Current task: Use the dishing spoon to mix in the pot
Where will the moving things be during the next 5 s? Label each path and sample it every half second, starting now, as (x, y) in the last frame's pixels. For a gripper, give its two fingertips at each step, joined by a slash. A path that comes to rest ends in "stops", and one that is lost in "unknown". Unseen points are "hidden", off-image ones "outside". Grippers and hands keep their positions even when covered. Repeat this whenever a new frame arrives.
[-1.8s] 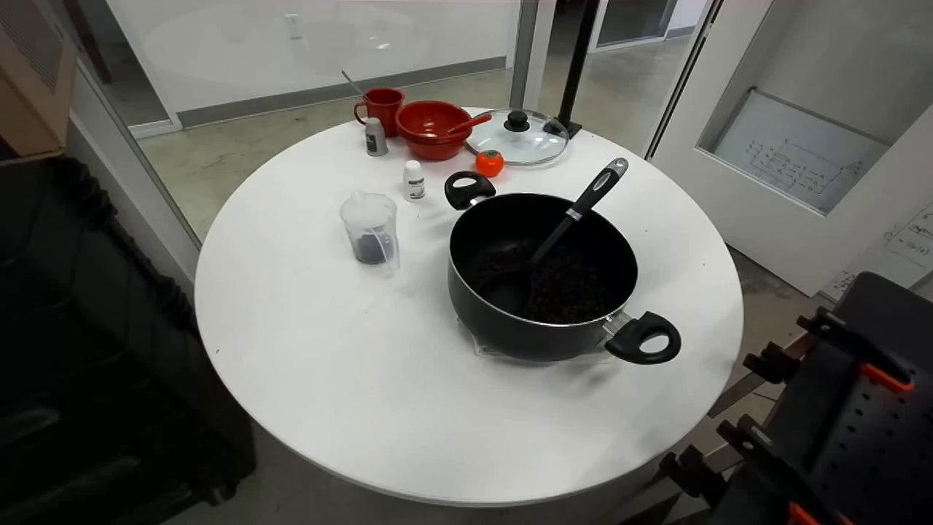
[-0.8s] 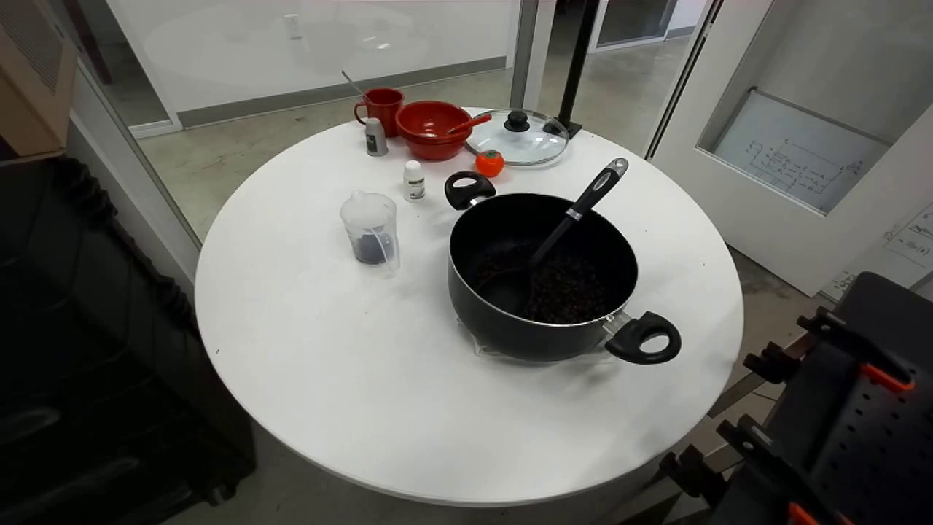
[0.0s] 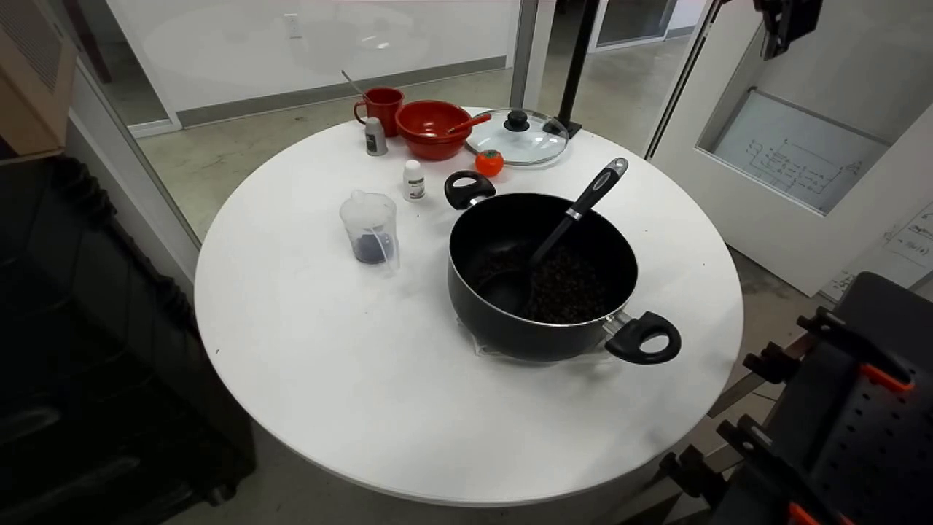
gripper: outside/(767, 51) (681, 60)/(735, 96) (649, 90)/(707, 119) (632, 124)/(690, 149) (619, 143)/(677, 167) (608, 159)/(666, 182) (573, 153)/(627, 177) (574, 145)/(623, 167) (584, 153)/(620, 167) (595, 151)/(645, 166) (627, 164)/(680, 171)

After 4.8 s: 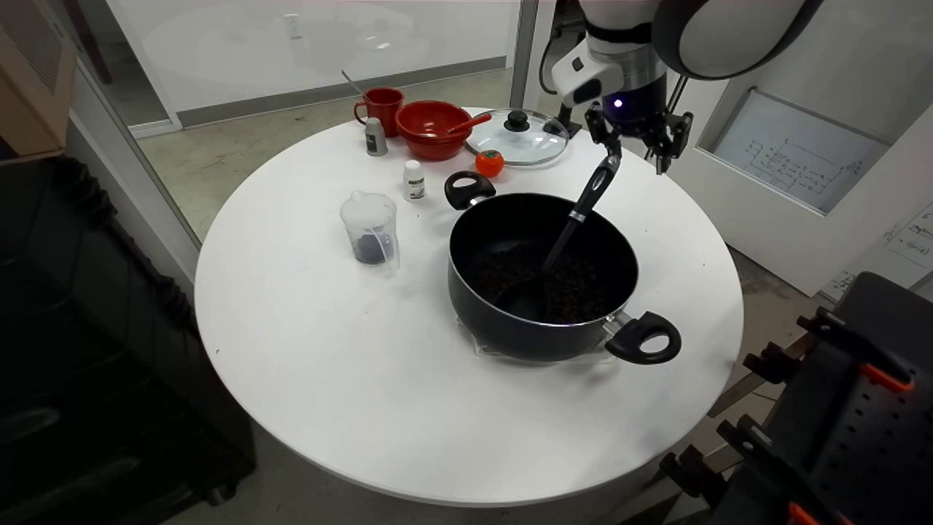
black serving spoon: (558, 245) (554, 242) (555, 244) (555, 244) (555, 244) (555, 244) (555, 244) (556, 244) (559, 245) (557, 227) (569, 196)
gripper: (617, 160)/(658, 169) (635, 159)/(697, 166) (624, 136)/(687, 149) (622, 149)/(685, 163) (596, 153)/(658, 172) (582, 144)/(641, 162) (581, 146)/(637, 164) (592, 168)/(635, 181) (602, 170)/(620, 176) (603, 146)/(622, 152) (626, 95)/(646, 103)

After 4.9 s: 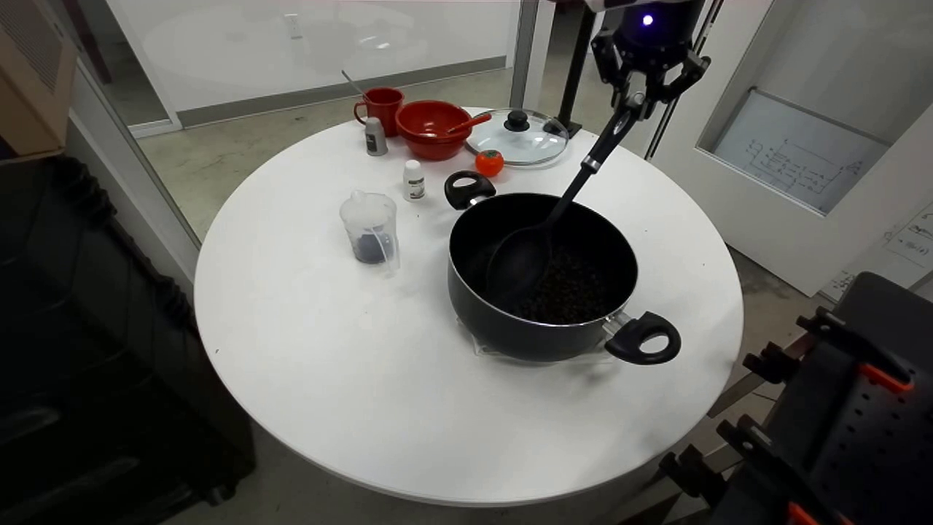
black serving spoon: (563, 203) (586, 178) (599, 182) (604, 182) (619, 183) (634, 205) (627, 214) (596, 218) (571, 216) (565, 195) (558, 174)
gripper: (618, 108)/(638, 115) (638, 75)/(660, 85) (648, 75)/(670, 86) (645, 64)/(667, 74) (658, 64)/(681, 72) (671, 92)/(694, 99) (666, 105)/(689, 112) (642, 119)/(663, 128) (609, 115)/(629, 127) (605, 103)/(624, 117) (614, 76)/(632, 91)

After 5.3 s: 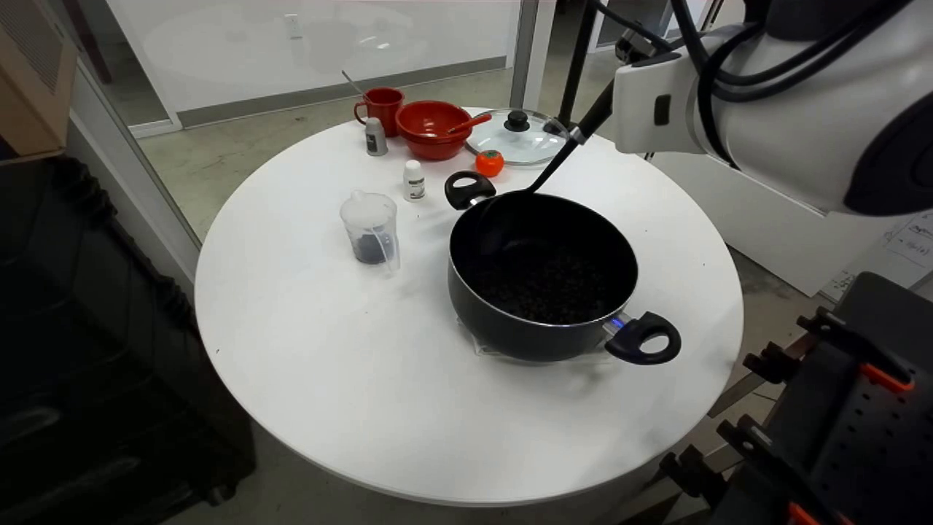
black serving spoon: (554, 160) (571, 173) (588, 186) (603, 199) (587, 207) (561, 205) (543, 183) (559, 151) (594, 132) (626, 154) (612, 178)
gripper: (620, 57)/(637, 72) (648, 41)/(665, 57) (661, 55)/(678, 69) (651, 93)/(670, 105) (633, 103)/(652, 115) (599, 107)/(618, 120) (591, 78)/(609, 93) (614, 39)/(631, 55) (651, 23)/(668, 38) (667, 43)/(687, 52) (642, 65)/(663, 72)

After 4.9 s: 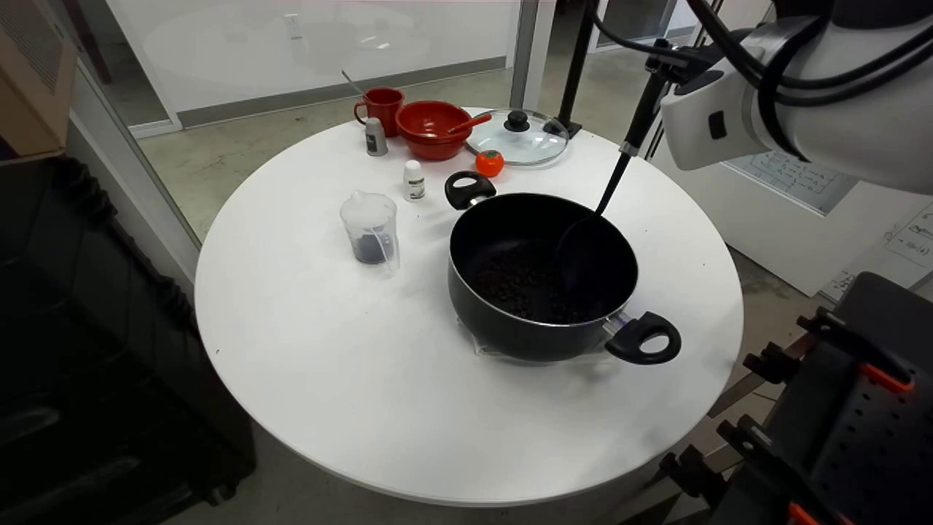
black serving spoon: (615, 175) (593, 196) (567, 204) (555, 197) (556, 188) (560, 178) (566, 164) (572, 157) (582, 176) (593, 196) (588, 218)
gripper: (646, 62)/(667, 70) (616, 78)/(637, 84) (586, 85)/(607, 92) (570, 82)/(591, 90) (581, 72)/(601, 79) (592, 61)/(612, 69) (596, 49)/(615, 57) (614, 51)/(633, 59) (624, 56)/(643, 64) (613, 79)/(632, 85) (600, 110)/(619, 114)

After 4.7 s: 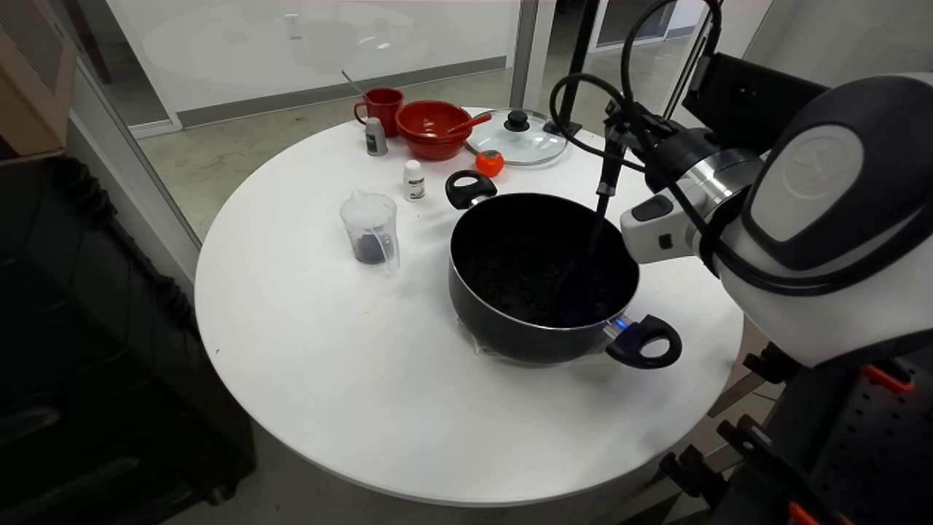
black serving spoon: (595, 216) (582, 220) (574, 221) (568, 214) (550, 184) (558, 167) (576, 156) (595, 145) (612, 172) (594, 210) (578, 212)
gripper: (605, 106)/(624, 111) (593, 113)/(612, 117) (579, 109)/(598, 115) (583, 103)/(601, 109) (583, 73)/(600, 83) (575, 47)/(592, 58) (599, 36)/(616, 48) (635, 33)/(651, 45) (655, 64)/(670, 75) (621, 102)/(637, 112) (593, 116)/(609, 125)

